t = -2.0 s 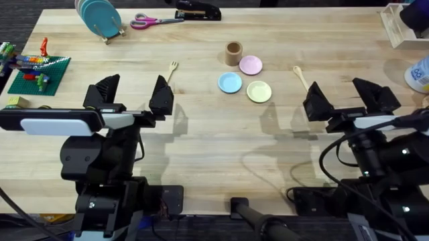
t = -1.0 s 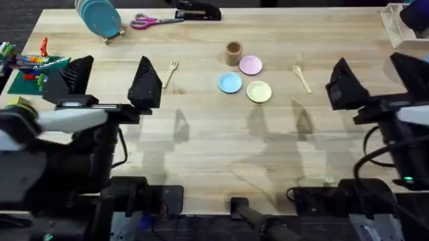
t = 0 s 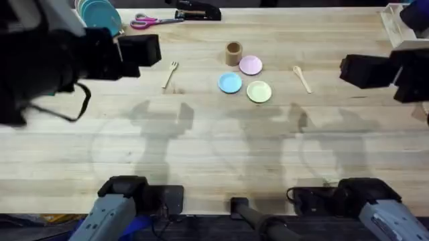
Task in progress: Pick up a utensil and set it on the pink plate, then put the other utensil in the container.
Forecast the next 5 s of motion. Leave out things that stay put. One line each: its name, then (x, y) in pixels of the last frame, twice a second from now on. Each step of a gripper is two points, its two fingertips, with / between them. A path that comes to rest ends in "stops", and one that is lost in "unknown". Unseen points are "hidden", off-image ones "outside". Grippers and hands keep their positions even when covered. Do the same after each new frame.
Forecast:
robot's left gripper: (99, 43)/(146, 43) (122, 46)/(161, 52) (126, 48)/(163, 55) (125, 40)/(163, 49) (138, 41)/(170, 49) (159, 59)/(184, 69) (158, 65)/(183, 73) (157, 68)/(181, 74) (158, 69)/(179, 74) (164, 70)/(173, 72) (170, 71)/(170, 71)
robot's right gripper: (347, 60)/(395, 57) (330, 66)/(371, 61) (322, 63)/(361, 57) stops

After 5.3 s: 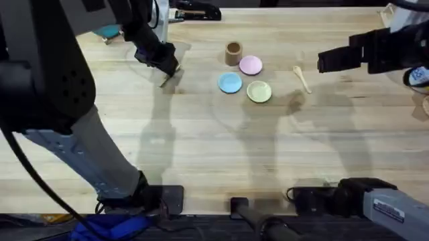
small wooden fork: (171, 76) (164, 52) (190, 47) (218, 52) (246, 58) (250, 59) (251, 65) stops
robot's left gripper: (171, 71)/(171, 71) (166, 47)/(166, 47) (194, 39)/(194, 39) (236, 32)/(237, 32) (253, 48)/(253, 48) (255, 52)/(255, 52) (252, 64)/(252, 64) (252, 63)/(252, 63) (246, 62)/(258, 65) (248, 53)/(265, 56) (249, 37)/(276, 43)

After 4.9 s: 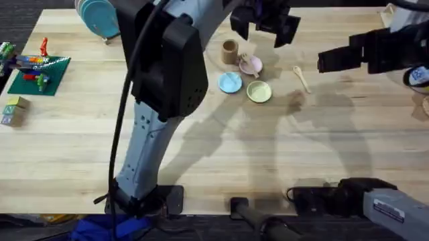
robot's left gripper: (249, 37)/(275, 43) (243, 43)/(269, 53) (231, 38)/(259, 50) (192, 48)/(228, 61) (152, 52)/(192, 61) (149, 55)/(184, 70) (167, 47)/(192, 70) stops
robot's right gripper: (322, 63)/(361, 57) (322, 63)/(361, 57) (322, 63)/(361, 57) (322, 63)/(361, 57) (322, 63)/(361, 57) (322, 63)/(361, 57) (322, 63)/(361, 57) (322, 63)/(361, 57) (310, 57)/(343, 53) (292, 73)/(319, 68) (291, 80)/(317, 74)

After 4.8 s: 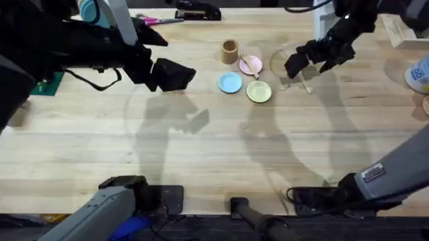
small wooden spoon: (302, 78) (302, 78) (302, 78) (301, 79) (300, 78) (297, 69) (292, 49) hidden hidden hidden (240, 2)
robot's right gripper: (293, 75)/(320, 70) (289, 81)/(314, 76) (293, 80)/(309, 77) (298, 79)/(303, 77) (300, 77)/(300, 77) (298, 67)/(298, 67) (289, 33)/(290, 33) outside outside outside outside

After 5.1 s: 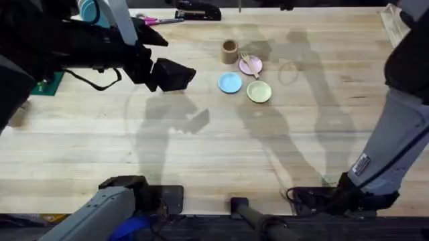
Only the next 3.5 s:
small wooden spoon: (240, 2) (231, 16) (229, 25) (227, 34) (226, 43) (225, 48) stops
robot's right gripper: outside (232, 10)/(232, 10) (229, 25)/(229, 25) (228, 36)/(228, 36) (229, 45)/(227, 31) (230, 50)/(226, 26) (236, 30)/(234, 6) (250, 32)/(251, 12)

